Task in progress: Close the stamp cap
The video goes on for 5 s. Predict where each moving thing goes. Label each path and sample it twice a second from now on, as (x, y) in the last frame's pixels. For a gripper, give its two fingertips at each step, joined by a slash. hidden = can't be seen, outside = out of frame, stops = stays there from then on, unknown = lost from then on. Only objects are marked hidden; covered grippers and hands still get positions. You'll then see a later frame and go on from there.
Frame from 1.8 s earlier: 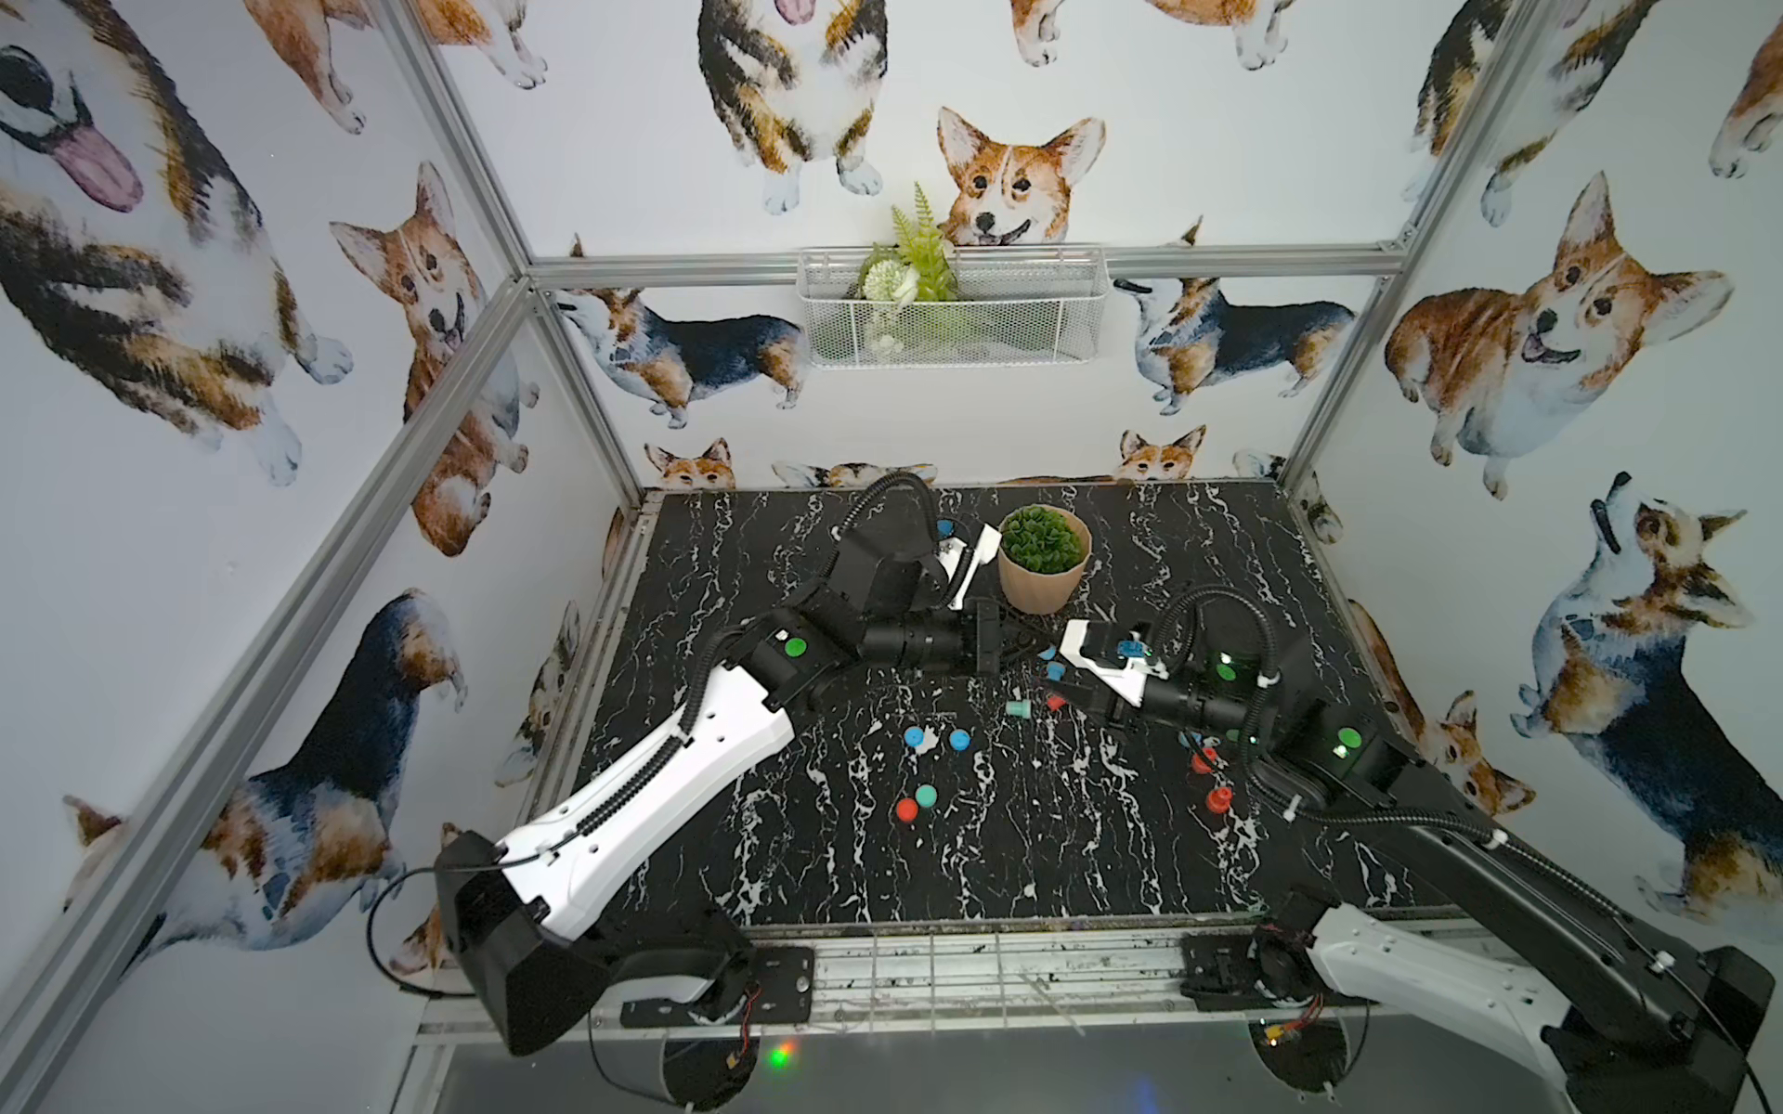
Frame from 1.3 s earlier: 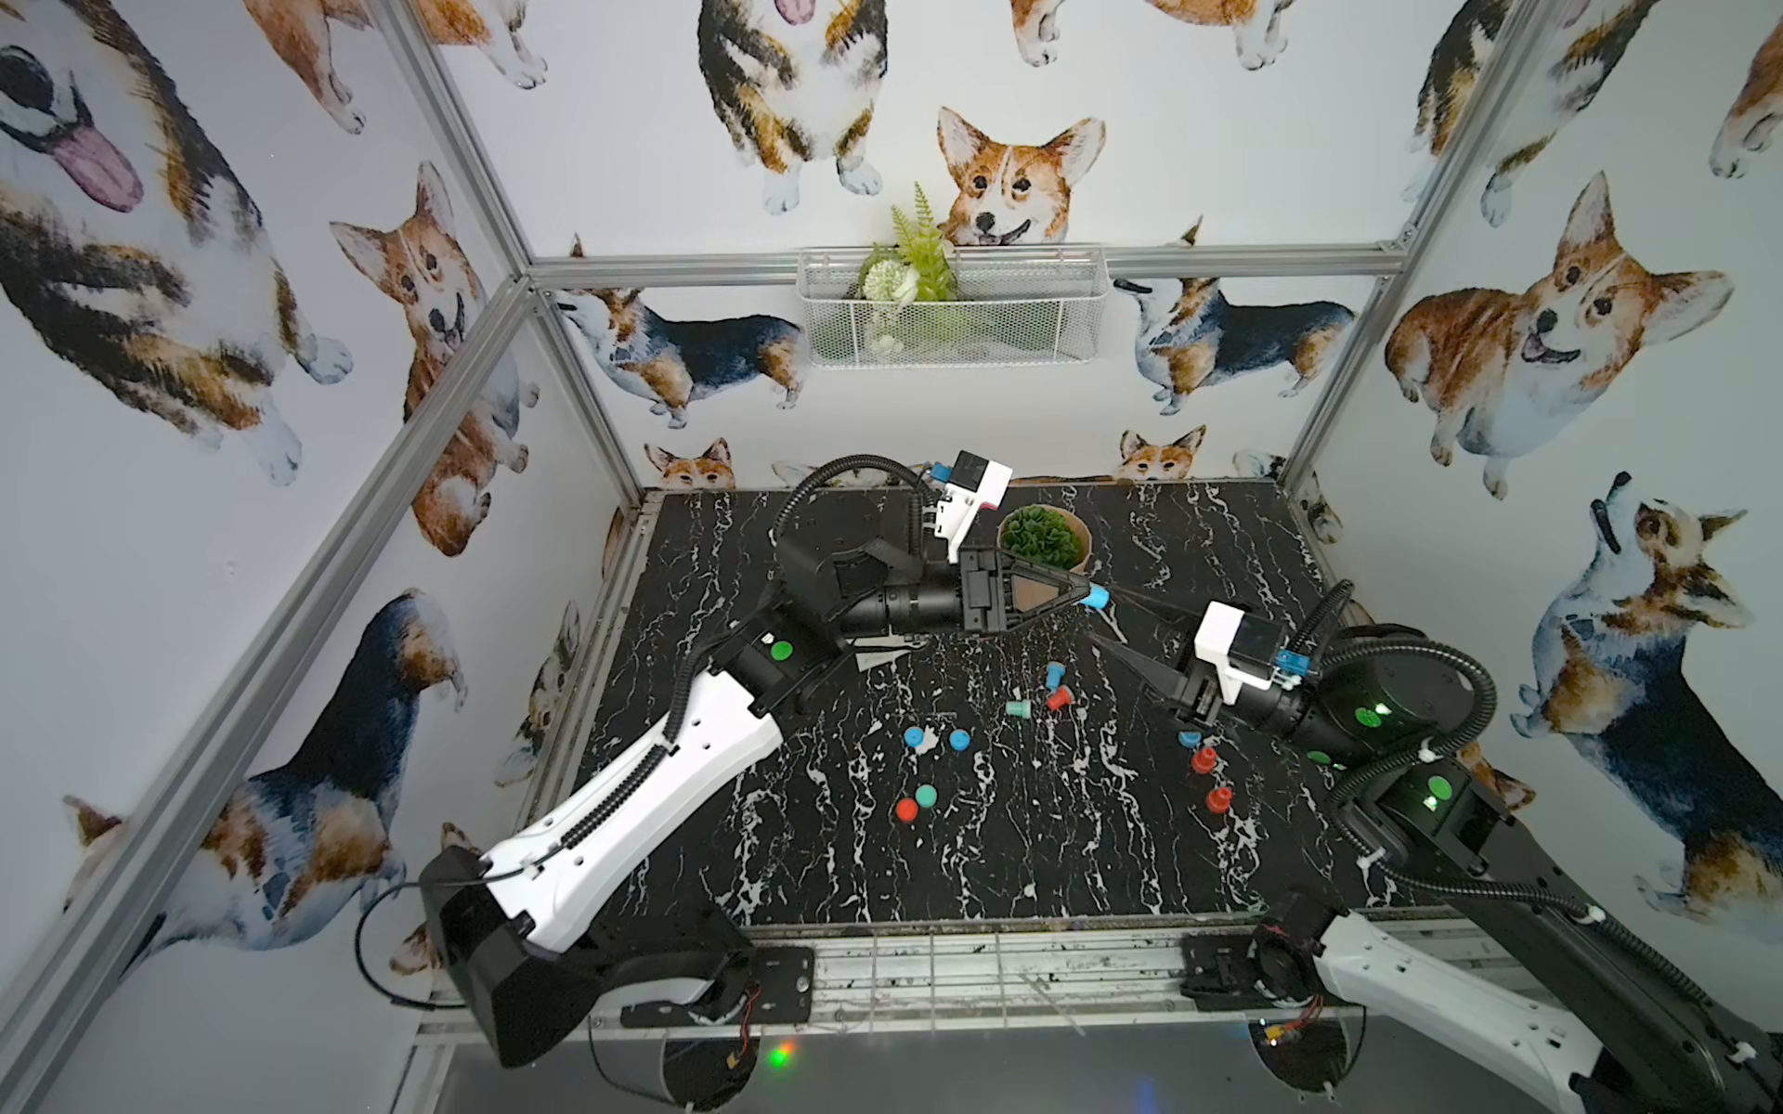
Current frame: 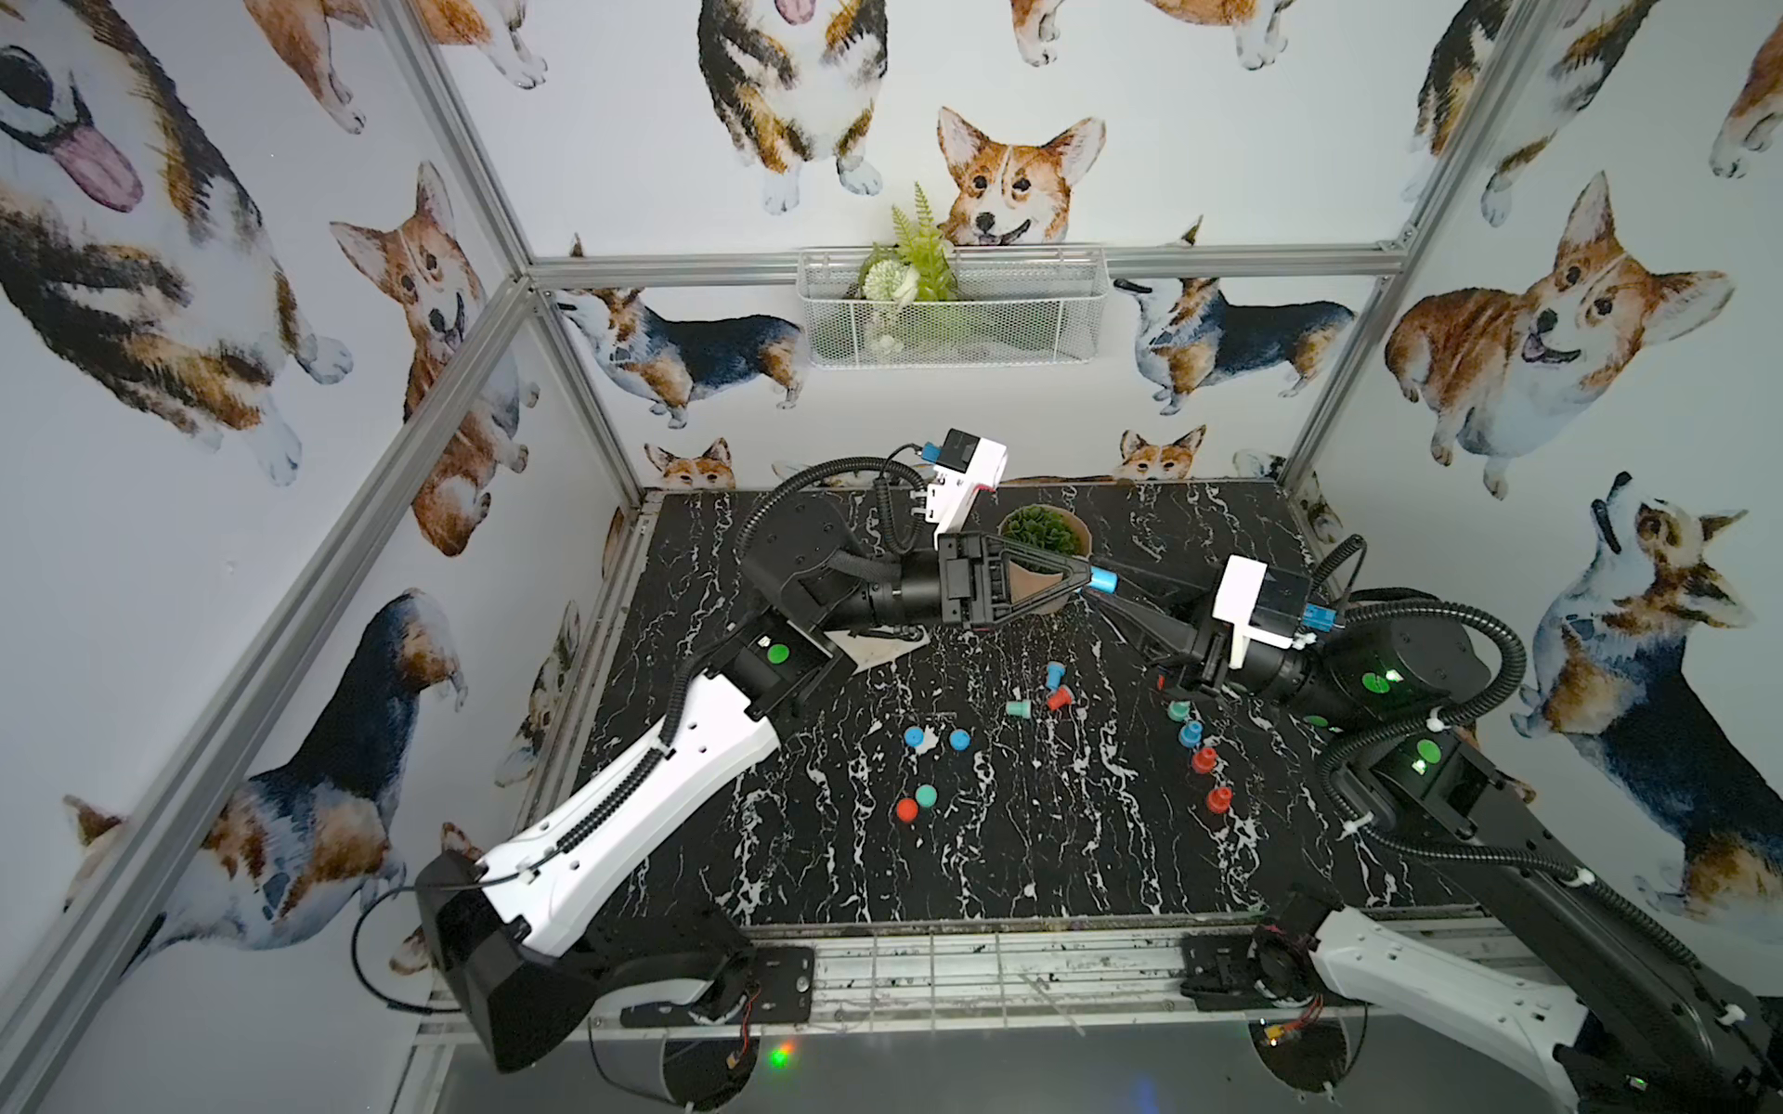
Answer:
blue stamp: (1103, 579) (1103, 576) (1104, 575) (1106, 571) (1067, 596) (1031, 625) (1003, 670) (981, 702) (968, 719) (964, 727) hidden
left gripper: (1092, 571)/(1089, 585) (1093, 567)/(1089, 583) (1095, 561)/(1089, 585) (1092, 551)/(1087, 585) (1001, 519)/(987, 549) (922, 503)/(904, 531) (894, 551)/(881, 579) (855, 588)/(846, 615) (824, 604)/(816, 632) stops
right gripper: (1106, 565)/(1084, 596) (1107, 566)/(1090, 589) (1110, 568)/(1098, 585) (1112, 565)/(1106, 579) (1074, 590)/(1070, 604) (1039, 619)/(1036, 633) (1009, 664)/(1009, 678) (986, 696)/(986, 710) (973, 713)/(974, 726) stops

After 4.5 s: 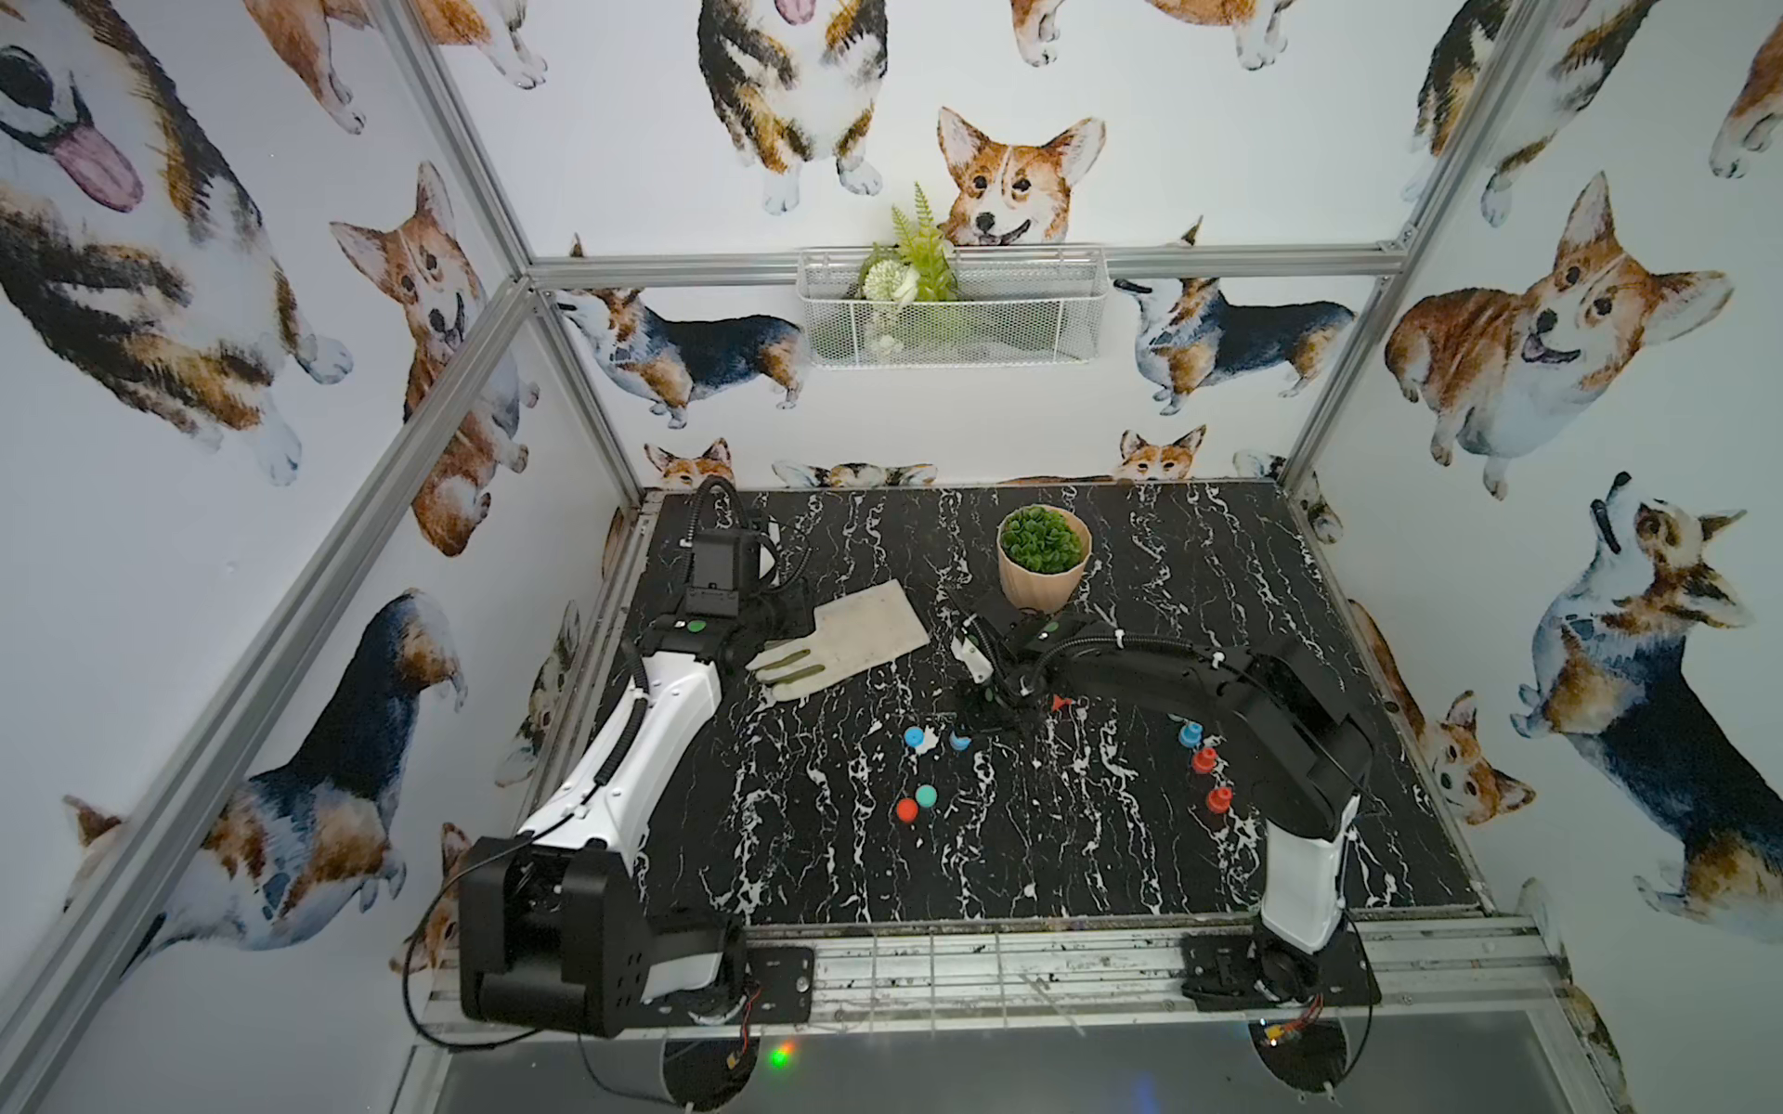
blue stamp: (964, 727) hidden hidden hidden hidden hidden (1156, 660) stops
blue round cap: (958, 741) hidden hidden hidden hidden hidden (1156, 663) stops
right gripper: (967, 719)/(969, 732) (964, 722)/(968, 736) (967, 723)/(973, 736) (997, 717)/(1006, 728) (1028, 711)/(1038, 720) (1076, 690)/(1089, 695) (1129, 665)/(1145, 666) (1151, 660)/(1167, 660) (1149, 659)/(1168, 659) (1145, 653)/(1174, 653) (1149, 641)/(1182, 641)

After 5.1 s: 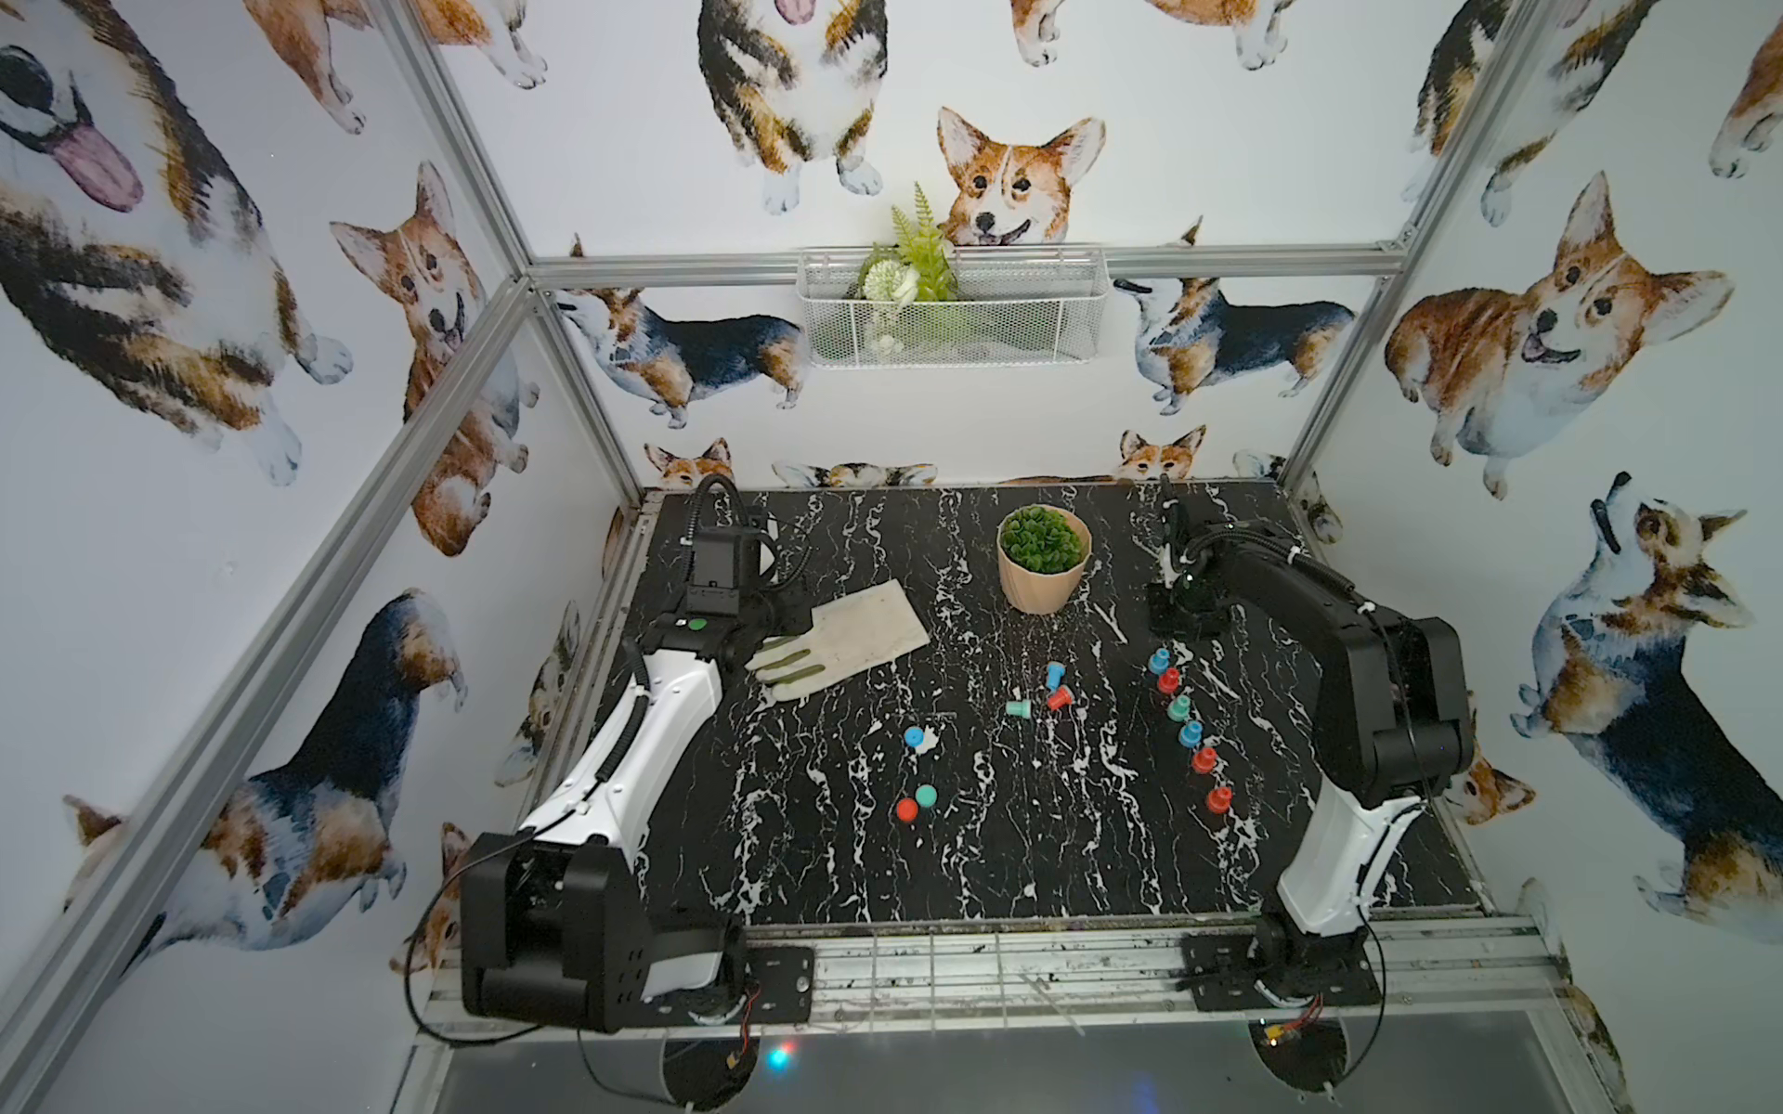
red stamp: (1056, 699) (1056, 699) (1057, 701) (1058, 703) (1059, 705) hidden hidden hidden (1020, 643) (1024, 638) (1031, 628)
left gripper: (813, 604)/(805, 632) (813, 604)/(805, 632) (813, 604)/(805, 632) (813, 604)/(805, 632) (813, 604)/(805, 632) (817, 602)/(809, 631) (842, 588)/(834, 618) (913, 597)/(902, 628) (995, 612)/(982, 643) (1031, 615)/(1018, 643) (1035, 611)/(1025, 632)
right gripper: (1151, 638)/(1184, 638) (1089, 657)/(1123, 657) (1074, 673)/(1108, 674) (1060, 689)/(1093, 691) (1045, 705)/(1078, 707) (1055, 699)/(1071, 703) (1072, 681)/(1084, 688) (1060, 663)/(1065, 673) (1041, 645)/(1039, 658) (1038, 634)/(1030, 649) (1045, 627)/(1034, 644)

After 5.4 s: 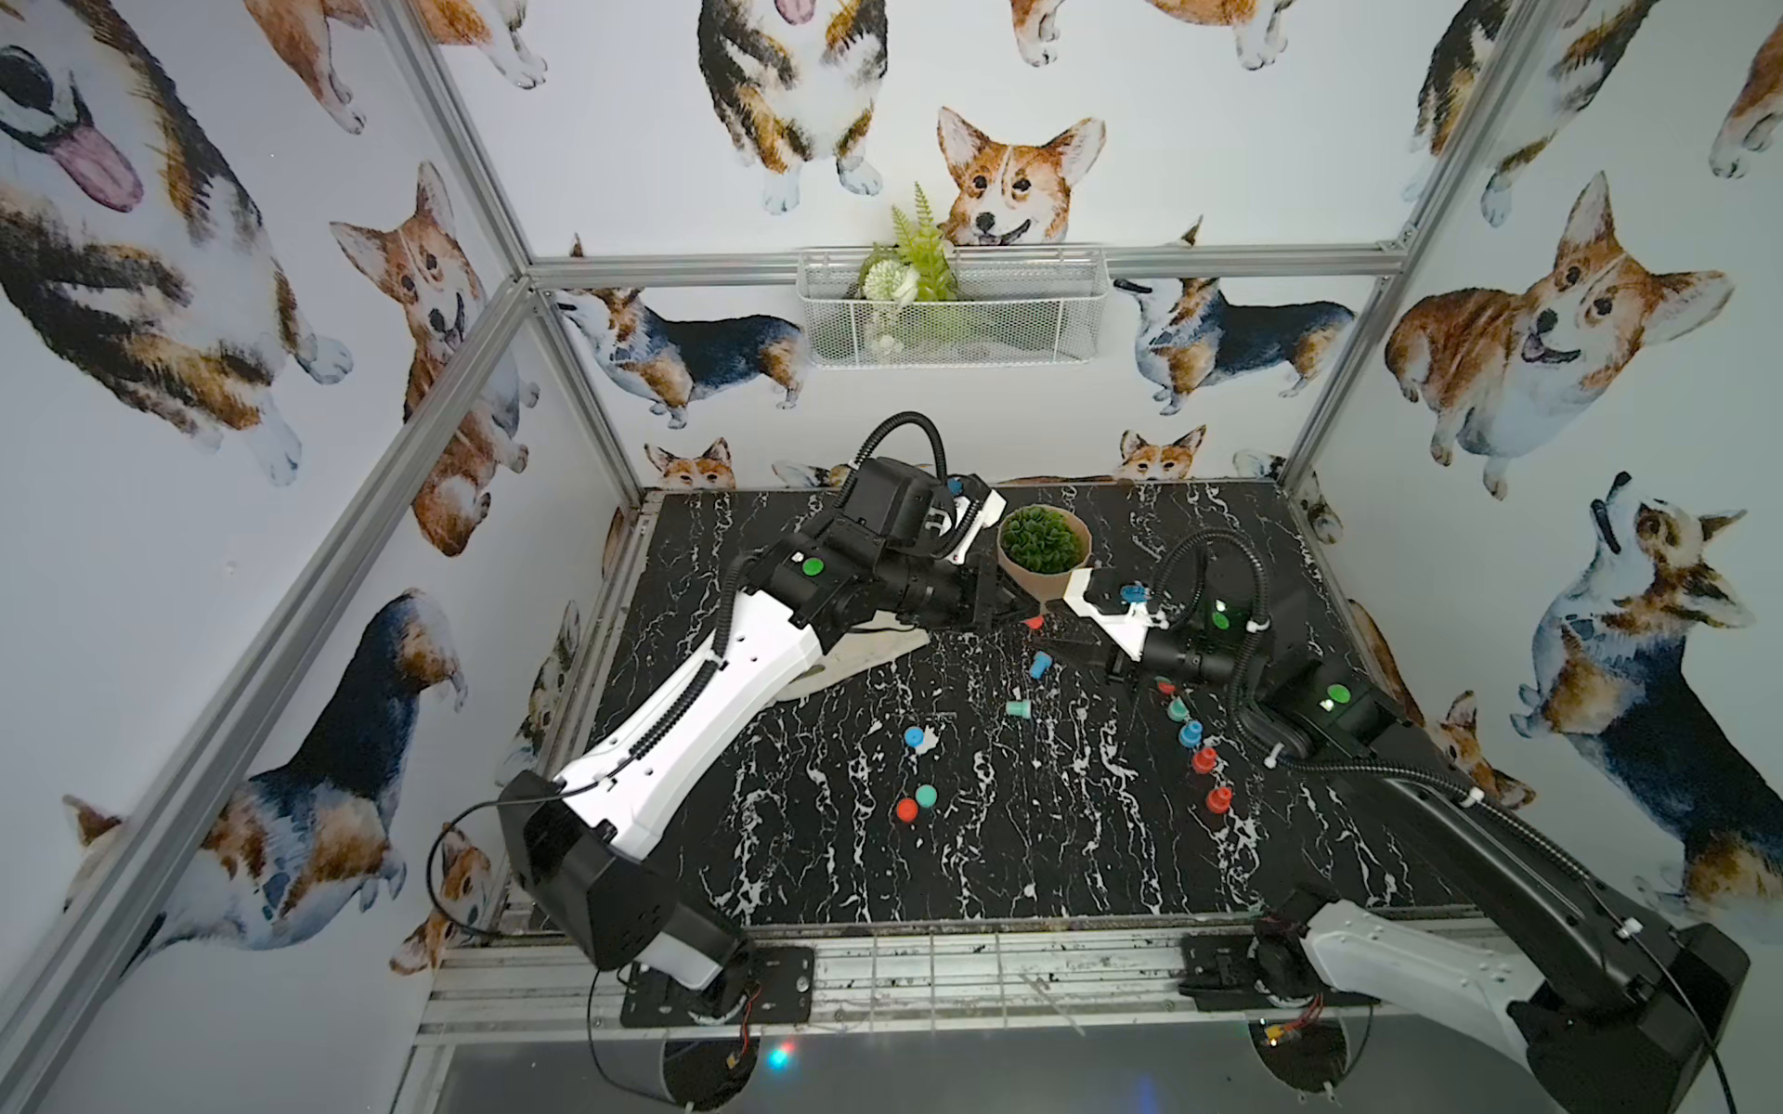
red stamp: (1036, 621) (1064, 572) (1087, 531) (1088, 525) (1089, 519) (1084, 519) (1070, 529) (1008, 628) (946, 727) (915, 784) (909, 800)
left gripper: (1039, 607)/(1031, 624) (1062, 558)/(1056, 573) (1081, 517)/(1075, 531) (1081, 511)/(1075, 526) (1081, 505)/(1075, 521) (1065, 499)/(1059, 519) (1025, 493)/(1017, 521) (919, 533)/(911, 561) (812, 574)/(804, 602) (780, 593)/(772, 621) (777, 596)/(769, 624)
right gripper: (1050, 621)/(1036, 641) (1078, 570)/(1064, 589) (1101, 528)/(1087, 548) (1102, 521)/(1088, 541) (1103, 514)/(1089, 533) (1099, 514)/(1086, 532) (1087, 526)/(1078, 540) (1018, 623)/(1017, 636) (950, 719)/(957, 733) (914, 776)/(924, 788) (904, 794)/(917, 803)

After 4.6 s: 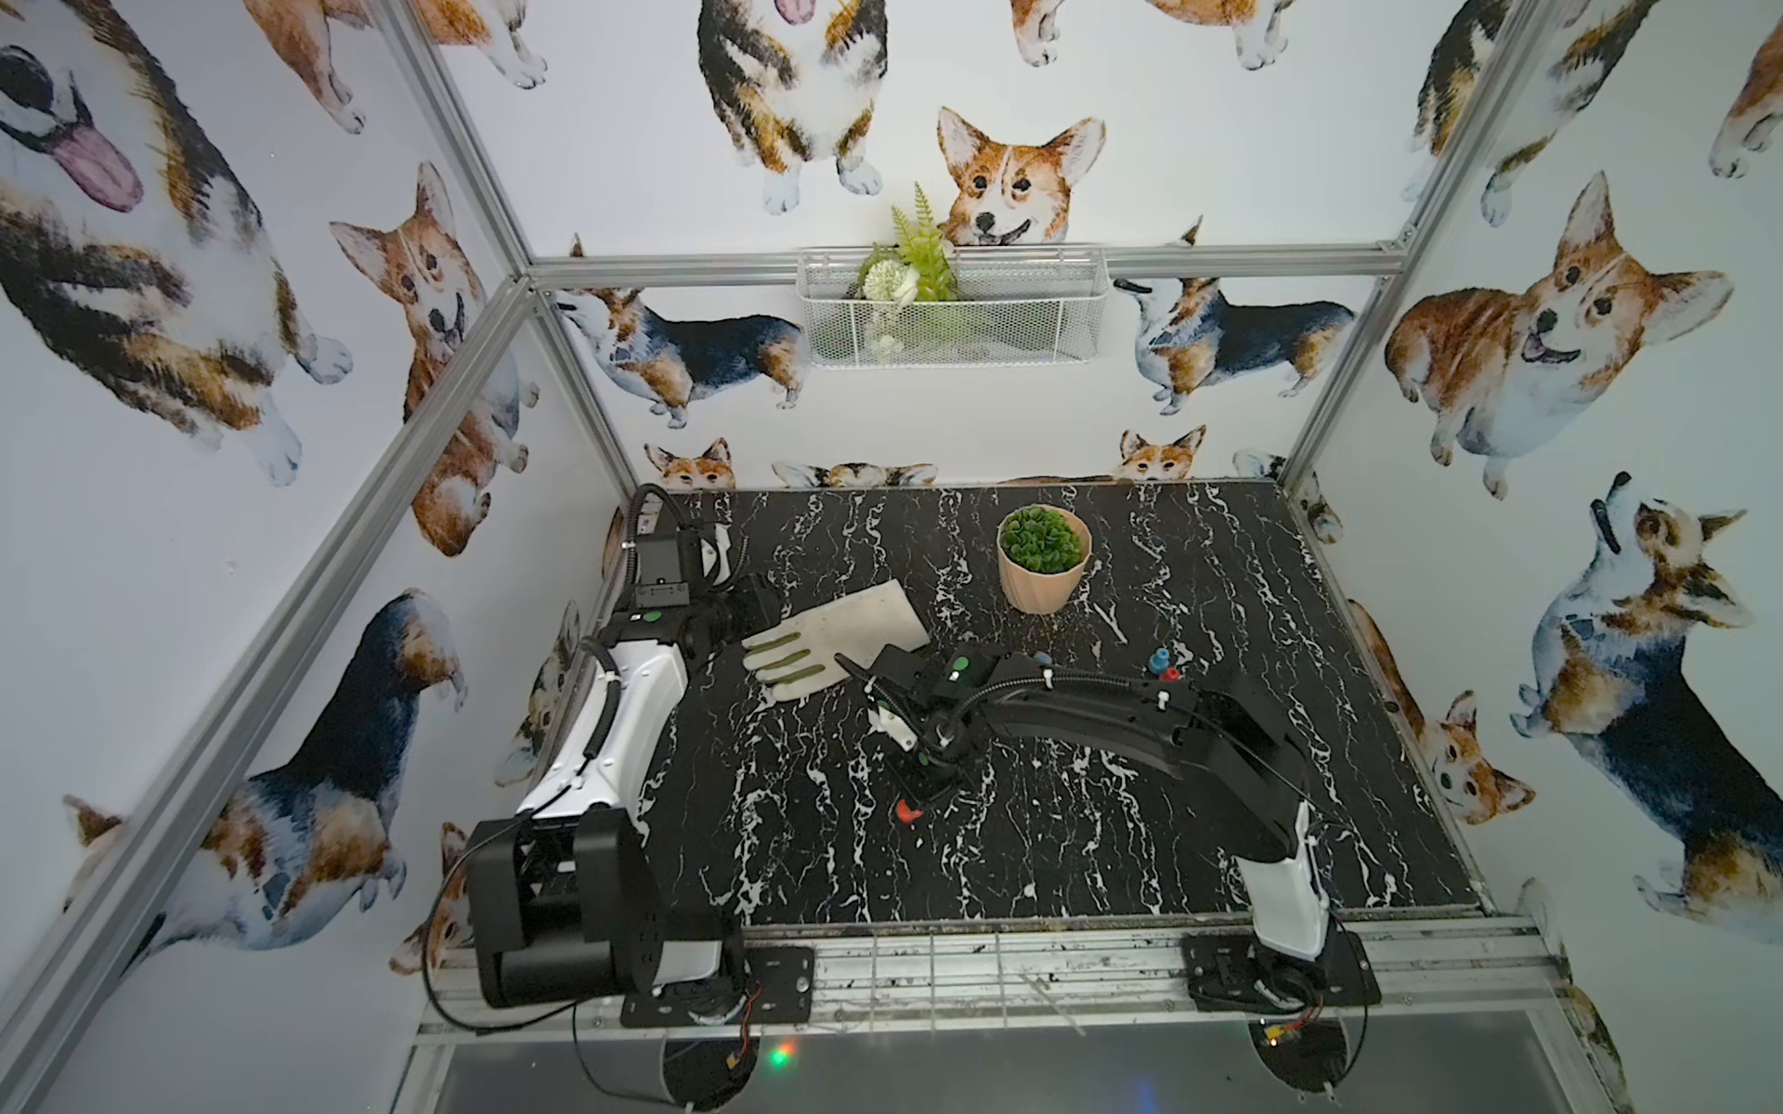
red stamp: (911, 794) (908, 802) (908, 805) hidden hidden hidden (1078, 724) (1110, 717) (1138, 716) stops
red round cap: (905, 810) (905, 810) (905, 810) hidden hidden hidden (1075, 727) (1107, 720) (1137, 719) stops
right gripper: (908, 785)/(919, 797) (903, 797)/(917, 805) (903, 799)/(917, 808) (899, 801)/(913, 810) (897, 801)/(911, 809) (914, 781)/(927, 790) (1013, 737)/(1029, 742) (1102, 712)/(1118, 715) (1130, 710)/(1146, 712) stops

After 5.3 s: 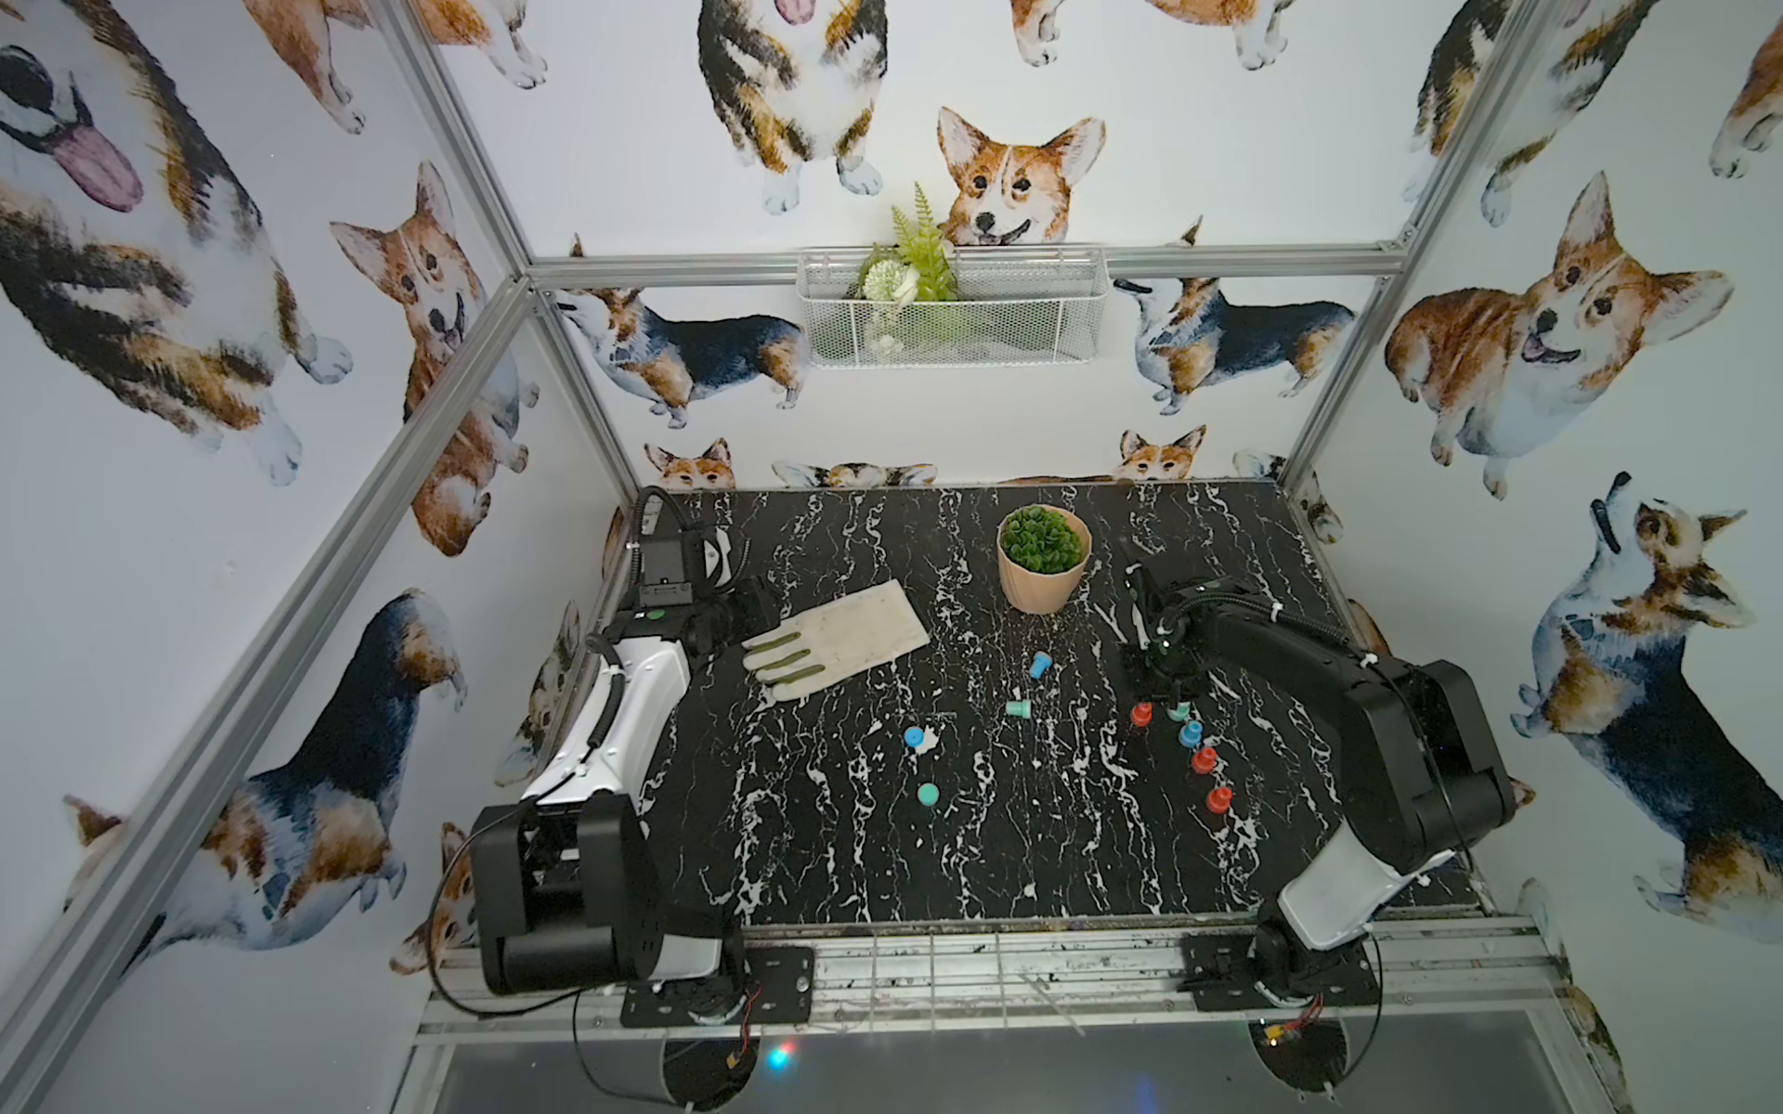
left gripper: (777, 599)/(769, 627) (777, 599)/(769, 627) (777, 599)/(769, 627) (777, 599)/(769, 627) (777, 599)/(769, 627) (780, 599)/(771, 627) (787, 599)/(778, 627) (862, 575)/(853, 605) (966, 586)/(953, 617) (1020, 614)/(1007, 644) (1025, 621)/(1014, 646)
right gripper: (1131, 699)/(1162, 699) (1087, 674)/(1114, 682) (1034, 666)/(1062, 675) (1030, 668)/(1054, 675) (1029, 670)/(1048, 676) (1030, 670)/(1046, 676) (1035, 667)/(1049, 674) (1027, 659)/(1036, 670) (1023, 650)/(1017, 664) (1026, 640)/(1020, 654) (1030, 635)/(1025, 649)

